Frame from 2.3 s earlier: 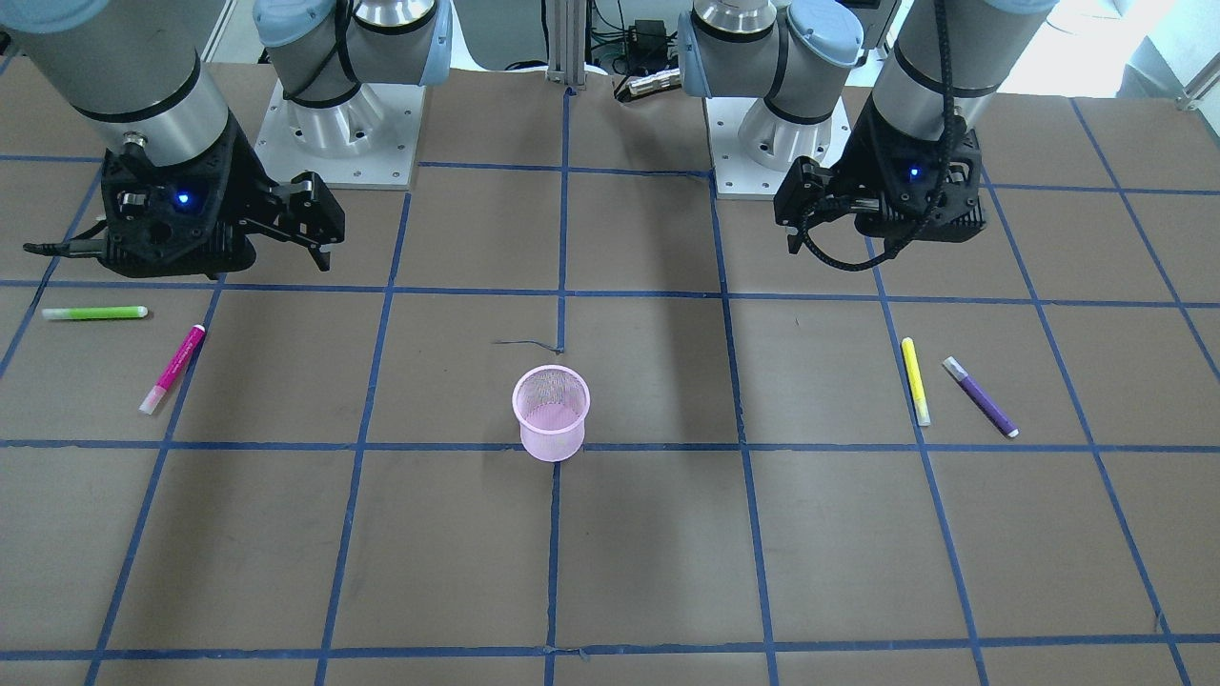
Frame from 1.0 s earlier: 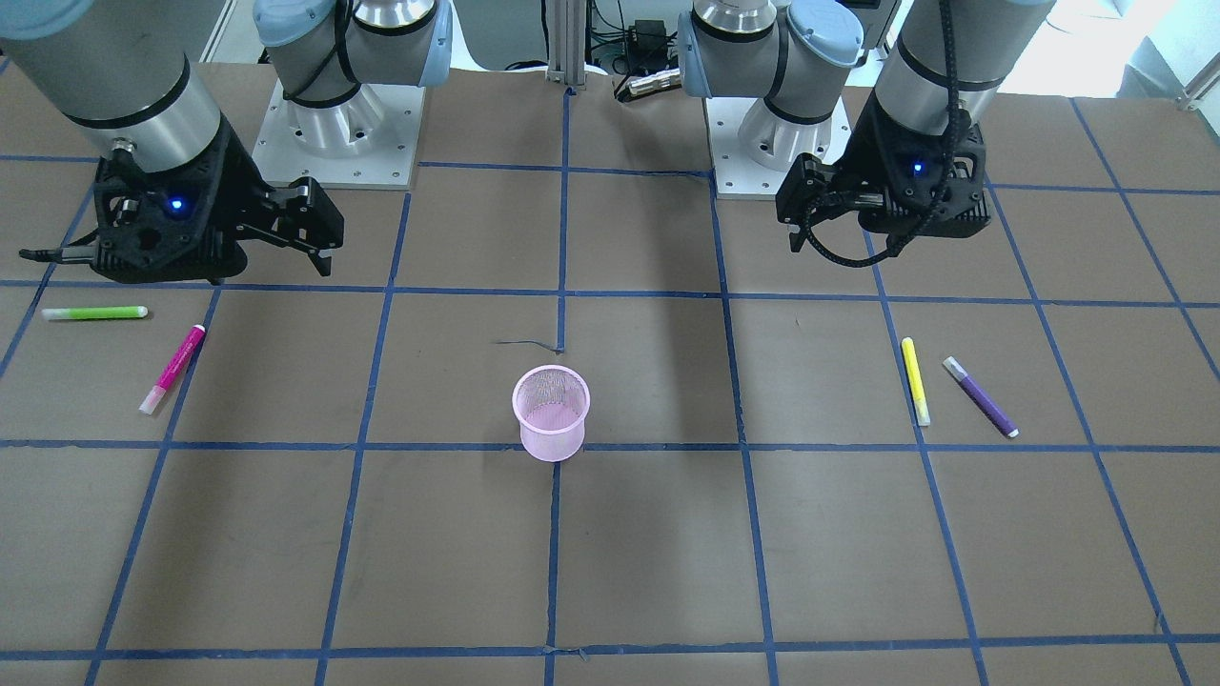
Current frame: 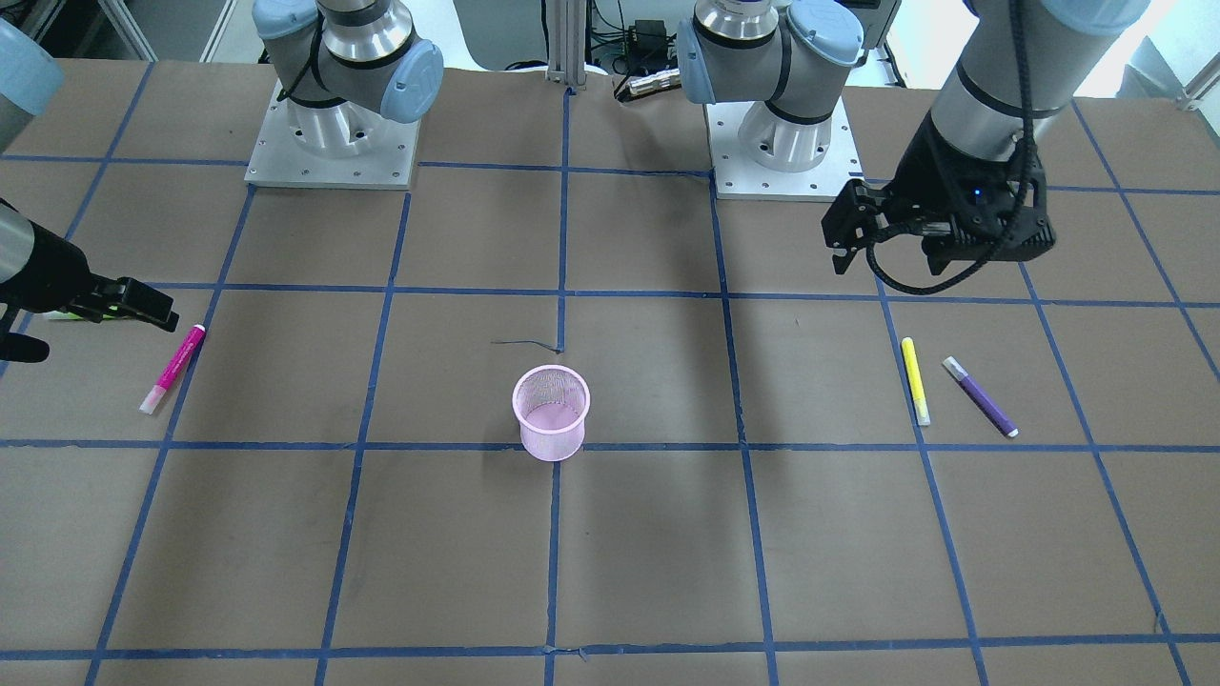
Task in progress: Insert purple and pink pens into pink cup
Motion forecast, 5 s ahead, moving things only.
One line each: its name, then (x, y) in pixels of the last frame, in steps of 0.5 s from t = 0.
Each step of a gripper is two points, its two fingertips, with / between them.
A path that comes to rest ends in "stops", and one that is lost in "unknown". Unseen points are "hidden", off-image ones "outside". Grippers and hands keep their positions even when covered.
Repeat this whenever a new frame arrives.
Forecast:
pink pen: (172, 370) (172, 370) (172, 370) (166, 369) (159, 369) (152, 368) (187, 350) (233, 328) (336, 335) (447, 345) (557, 355)
purple pen: (980, 396) (980, 396) (980, 396) (980, 396) (980, 396) (980, 396) (980, 396) (980, 396) (1006, 396) (1036, 395) (1066, 395)
robot's left gripper: (926, 271)/(840, 269) (1020, 314)/(944, 325) (1089, 338)/(1034, 364) (1080, 372)/(1033, 400) (1053, 402)/(1010, 431) (1033, 413)/(996, 441) (1021, 420)/(993, 439) (1013, 424)/(995, 437) (1011, 431)/(1004, 436) (1064, 435)/(1056, 441) (1113, 434)/(1103, 440)
robot's right gripper: (173, 324)/(105, 315) (186, 338)/(124, 323) (193, 348)/(133, 329) (204, 355)/(146, 338) (197, 356)/(159, 345) (177, 351)/(164, 347) (171, 335)/(158, 332) (242, 304)/(229, 303) (407, 305)/(394, 303) (527, 323)/(516, 318) (580, 346)/(571, 337)

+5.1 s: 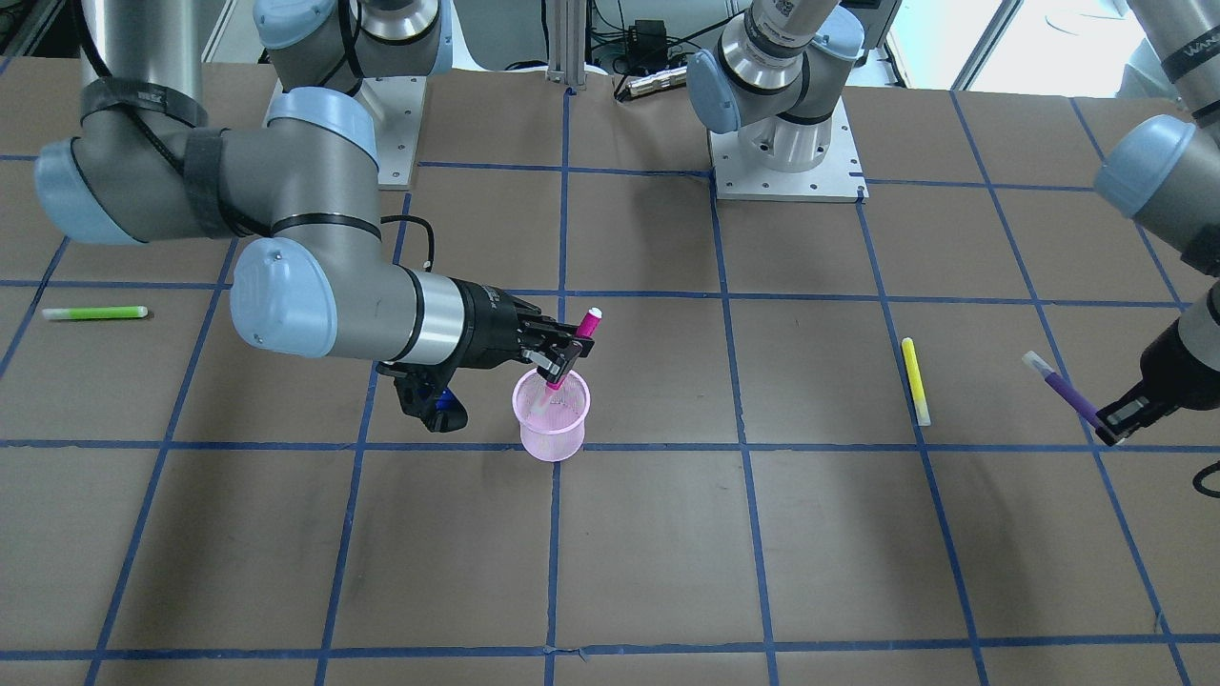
pink pen: (570, 356) (572, 364) (573, 373) (566, 388) (559, 404) stops
purple pen: (1069, 394) (1065, 394) (1062, 395) (1063, 396) (1065, 398) (1041, 424) (975, 455) (832, 462) (712, 458) (635, 431) (586, 412)
robot's left gripper: (1113, 434)/(1102, 440) (1111, 435)/(1099, 440) (1108, 437)/(1096, 442) (1109, 438)/(1097, 443) (1111, 440)/(1098, 445) (1112, 456)/(1099, 462) (1027, 512)/(1011, 517) (840, 512)/(825, 518) (700, 477)/(686, 483) (623, 447)/(609, 453) (592, 432)/(578, 437)
robot's right gripper: (586, 345)/(577, 336) (603, 348)/(595, 339) (598, 358)/(590, 349) (594, 359)/(584, 348) (571, 375)/(548, 350) (486, 380)/(440, 355) (331, 347)/(247, 335) (298, 319)/(198, 316) (319, 304)/(218, 307) (319, 291)/(217, 294) (318, 287)/(217, 289)

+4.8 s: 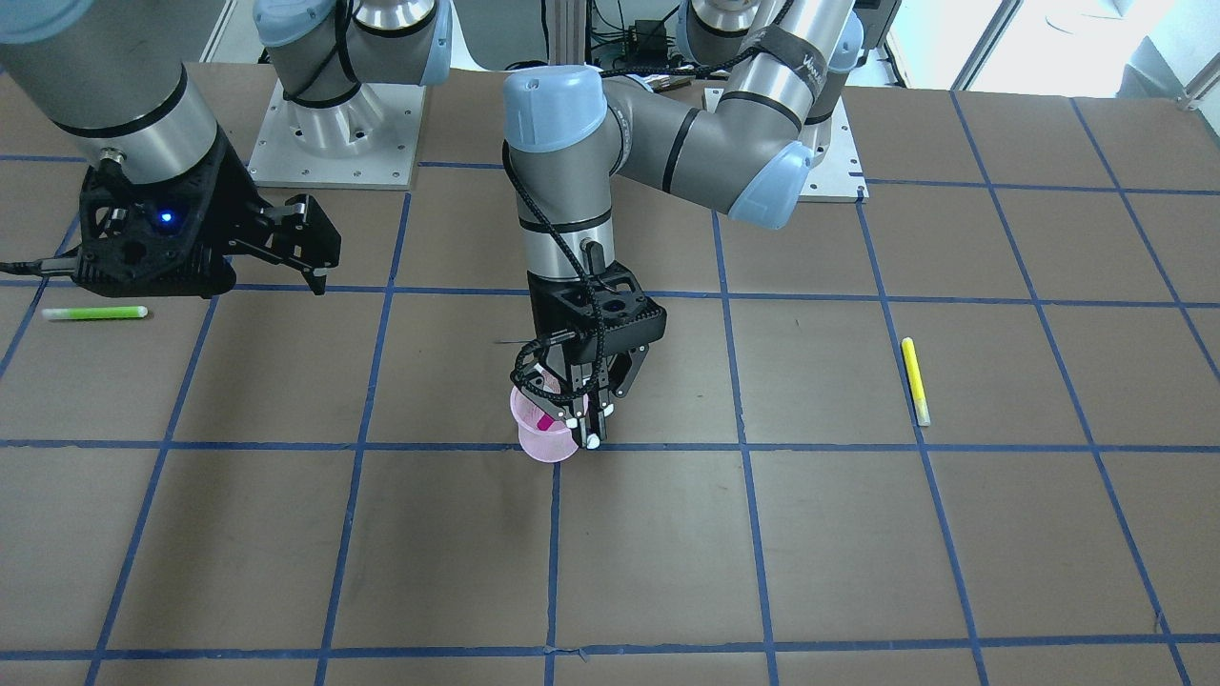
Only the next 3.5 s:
purple pen: (591, 415) (578, 412) (562, 415) (543, 417) stops
robot's left gripper: (596, 438)/(583, 443) (587, 428)/(574, 432) (573, 428)/(561, 432) (583, 423)/(543, 437) (608, 410)/(529, 429) (696, 395)/(606, 401) (838, 347)/(747, 352) (882, 291)/(795, 282)

